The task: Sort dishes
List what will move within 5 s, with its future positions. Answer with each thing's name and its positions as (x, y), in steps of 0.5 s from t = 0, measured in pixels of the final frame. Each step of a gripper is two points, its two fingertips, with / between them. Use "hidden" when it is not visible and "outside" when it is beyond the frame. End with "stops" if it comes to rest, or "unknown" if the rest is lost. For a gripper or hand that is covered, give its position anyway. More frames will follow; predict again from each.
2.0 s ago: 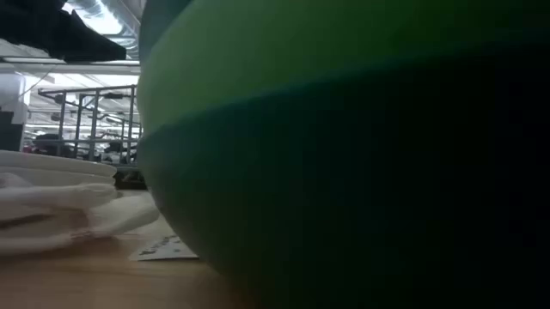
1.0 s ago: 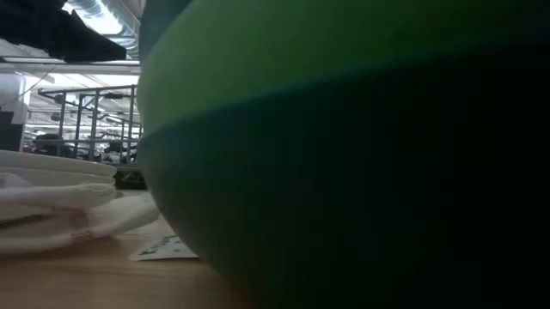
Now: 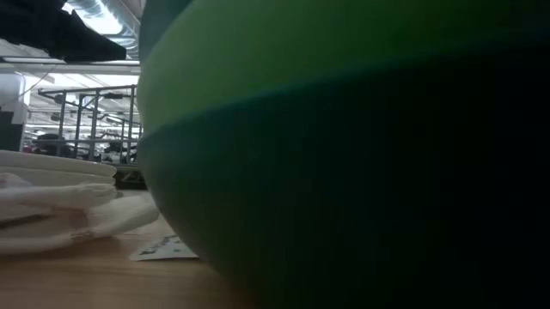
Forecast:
dark teal shallow dish: (361, 185) (361, 185) (361, 185) (361, 185) (361, 185) (361, 185) (361, 185) (361, 185) (361, 185) (370, 175) (379, 166)
light green bowl: (344, 107) (344, 107) (344, 107) (344, 107) (344, 107) (344, 107) (344, 107) (344, 107) (344, 107) (351, 97) (359, 86)
dark teal plate: (292, 47) (292, 47) (292, 47) (292, 47) (292, 47) (292, 47) (292, 47) (292, 47) (292, 47) (303, 41) (314, 35)

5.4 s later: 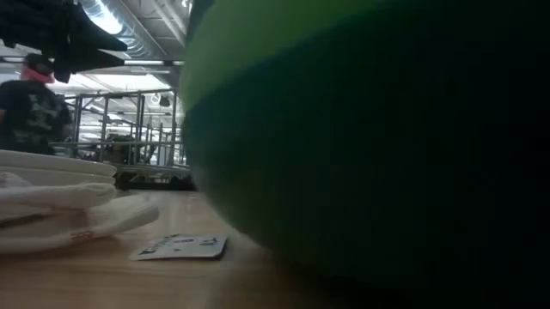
dark teal shallow dish: (387, 159) (361, 179) (339, 167) stops
light green bowl: (365, 77) (318, 90) (318, 99) stops
dark teal plate: (322, 30) hidden (168, 43) (162, 63) (164, 73) (174, 65) (163, 47) (172, 29) (179, 27) (178, 30) (169, 35)
left gripper: (128, 48)/(125, 63) (128, 48)/(125, 63) (129, 50)/(125, 67) (142, 30)/(138, 41) (157, 12)/(153, 18) (179, 2)/(174, 18) outside outside outside outside outside

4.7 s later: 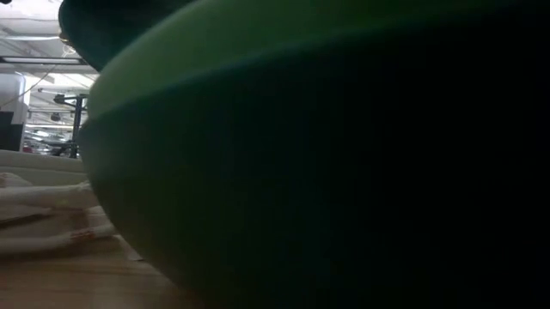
dark teal plate: (176, 30) (164, 38) (156, 44) (171, 30) (199, 9) (215, 3) hidden hidden hidden hidden hidden

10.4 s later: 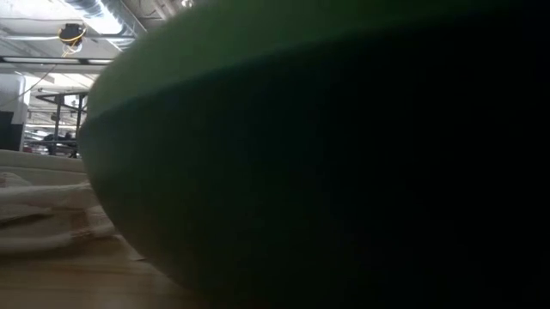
dark teal shallow dish: (339, 167) (339, 167) (339, 167) (339, 167) (339, 167) (336, 169) (320, 169) (300, 172) (286, 190) (277, 195) (289, 147)
light green bowl: (318, 99) (318, 99) (318, 99) (318, 99) (318, 99) (314, 100) (284, 93) (252, 82) (260, 82) (266, 82) hidden
white work glove: (70, 215) (70, 215) (70, 215) (70, 215) (70, 215) (70, 216) (66, 219) (62, 221) hidden hidden hidden
left gripper: outside (163, 90)/(150, 107) (179, 87)/(165, 105) (196, 83)/(179, 104) (198, 86)/(183, 105) (190, 90)/(179, 106) (185, 90)/(176, 103) outside outside outside outside

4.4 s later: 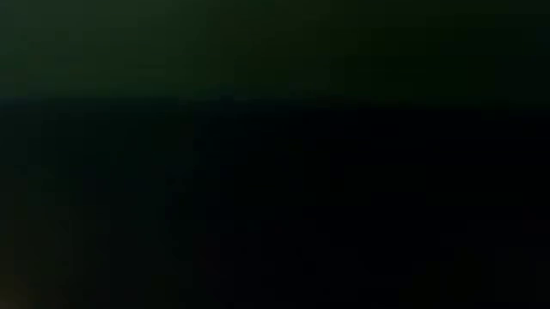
dark teal shallow dish: (275, 204) (287, 156) (298, 108) (300, 102) (298, 107) (297, 112) (301, 108) (306, 104) (307, 121) (341, 179) (372, 206)
light green bowl: (266, 82) hidden hidden hidden hidden hidden hidden hidden hidden (357, 86) (366, 86)
left gripper: outside outside outside outside outside outside outside outside outside (228, 129)/(215, 146) (237, 113)/(221, 133)

